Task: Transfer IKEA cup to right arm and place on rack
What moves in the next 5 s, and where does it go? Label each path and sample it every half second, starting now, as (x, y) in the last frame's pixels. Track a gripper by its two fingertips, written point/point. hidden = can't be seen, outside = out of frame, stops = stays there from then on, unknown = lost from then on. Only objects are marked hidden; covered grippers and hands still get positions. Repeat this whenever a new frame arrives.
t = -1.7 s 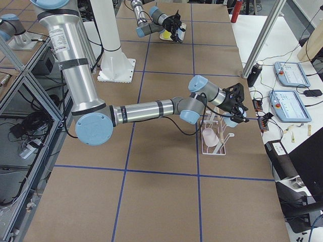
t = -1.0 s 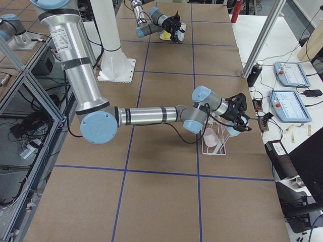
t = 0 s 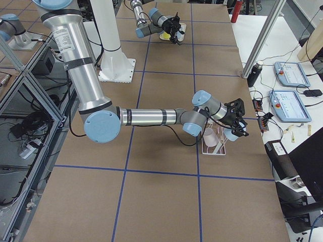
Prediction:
light blue cup: (234, 132) (234, 133) (234, 135) (232, 136) (229, 138) stops
robot's left gripper: (182, 43)/(184, 33) (182, 44)/(184, 34) (182, 44)/(184, 35) (182, 44)/(184, 35) (181, 43)/(184, 34) (181, 35)/(182, 26) (180, 26)/(181, 22) (183, 21)/(181, 22) (184, 19)/(181, 23) (185, 22)/(181, 26) (185, 22)/(181, 27)
robot's right gripper: (246, 125)/(247, 135) (246, 128)/(247, 137) (245, 128)/(246, 137) (244, 125)/(245, 138) (246, 118)/(248, 132) (246, 106)/(249, 121) (232, 85)/(233, 101) (218, 69)/(217, 85) (207, 58)/(206, 73) (203, 53)/(201, 68) (201, 53)/(200, 67)

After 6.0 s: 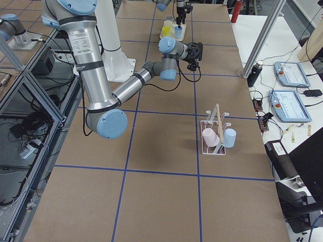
light blue cup: (178, 32) (178, 32) (178, 32) (182, 28) (188, 20) (195, 19) (202, 20) (203, 20) (204, 21) (204, 22) (200, 24)
robot's left gripper: (183, 24)/(180, 28) (182, 26)/(180, 29) (181, 28)/(180, 29) (181, 27)/(180, 27) (188, 17)/(188, 17) (199, 12)/(199, 12) (201, 19)/(201, 19) (202, 27)/(202, 26) (204, 25)/(204, 25) (200, 27)/(200, 26) (197, 28)/(197, 28)
robot's right gripper: (200, 52)/(199, 67) (201, 53)/(199, 68) (201, 53)/(199, 68) (201, 53)/(199, 68) (201, 51)/(199, 66) (201, 48)/(200, 62) (204, 40)/(201, 55) (203, 32)/(200, 48) (200, 27)/(197, 42) (196, 24)/(193, 38) (194, 26)/(191, 40)

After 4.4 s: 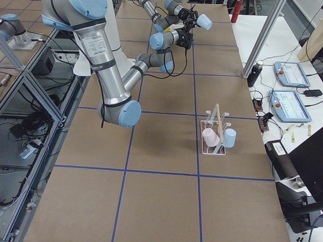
light blue cup: (204, 22) (200, 24) (197, 27) (194, 30) (190, 32) (189, 34) (189, 34) (191, 34) (193, 33) (199, 53) (204, 73)
robot's left gripper: (201, 26)/(201, 25) (197, 28)/(197, 28) (193, 30)/(193, 29) (188, 33)/(188, 33) (185, 35)/(185, 35) (184, 36)/(184, 35) (184, 36)/(184, 36) (182, 37)/(185, 32) (179, 37)/(186, 24) (178, 33)/(183, 20) (178, 32)/(181, 19)
robot's right gripper: (196, 24)/(193, 38) (194, 26)/(191, 40) (194, 26)/(191, 40) (194, 26)/(191, 40) (194, 26)/(191, 40) (193, 26)/(190, 40) (193, 26)/(190, 40) (194, 27)/(191, 37) (198, 27)/(195, 37) (210, 34)/(207, 46) (214, 63)/(213, 74)

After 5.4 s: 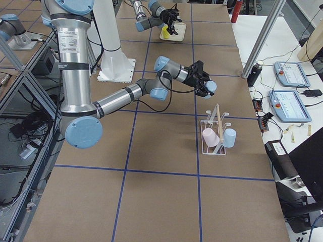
light blue cup: (209, 89) (210, 100) (212, 111) (214, 115) (216, 115) (216, 117) (216, 116) (216, 116) (215, 116) (213, 117) (212, 119)
robot's right gripper: (214, 86)/(214, 96) (216, 101)/(215, 110) (218, 108)/(217, 116) (221, 112)/(220, 120) (222, 111)/(222, 119) (222, 113)/(221, 121) (223, 112)/(222, 121) (223, 112)/(222, 121) (221, 111)/(220, 119) (220, 112)/(219, 120) (218, 114)/(217, 122)

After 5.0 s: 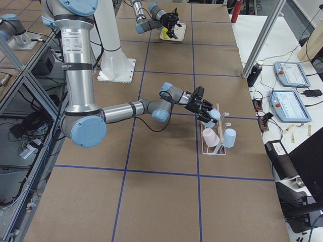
light blue cup: (212, 118) (211, 120) (211, 121) (210, 122) (208, 124) stops
robot's left gripper: (178, 38)/(181, 26) (178, 38)/(181, 26) (178, 38)/(181, 26) (178, 38)/(181, 26) (178, 38)/(181, 26) (178, 37)/(180, 26) (179, 30)/(180, 24) (178, 20)/(178, 18) (177, 13)/(175, 14) (175, 12)/(171, 14) (175, 11)/(171, 14)
robot's right gripper: (218, 114)/(217, 122) (217, 115)/(216, 122) (217, 117)/(216, 125) (216, 118)/(216, 127) (216, 115)/(215, 126) (212, 106)/(212, 118) (206, 98)/(207, 111) (200, 90)/(201, 103) (197, 76)/(198, 90) (198, 59)/(196, 73) (196, 55)/(193, 69)

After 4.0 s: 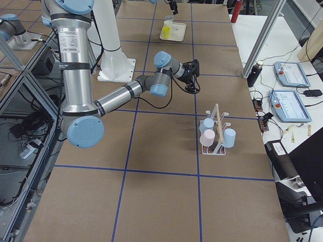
gray cup: (169, 21) (169, 21) (169, 21) (169, 21) (170, 20) (171, 19) (173, 18) (178, 15) (189, 11) (199, 9) (200, 11)
robot's left gripper: (177, 13)/(175, 14) (175, 12)/(171, 14) (175, 11)/(171, 14) (174, 12)/(170, 15) (173, 14)/(169, 17) (172, 17)/(170, 18) (171, 17)/(171, 17) (181, 10)/(180, 11) (192, 8)/(192, 8) (199, 6)/(199, 6) (201, 9)/(201, 9)
robot's right gripper: (197, 76)/(198, 90) (198, 59)/(196, 73) (196, 55)/(193, 69) (196, 55)/(193, 69) (196, 55)/(193, 69) (196, 55)/(193, 69) (195, 55)/(193, 69) (195, 54)/(193, 68) (196, 52)/(192, 67) (195, 42)/(191, 56) (192, 34)/(187, 47)

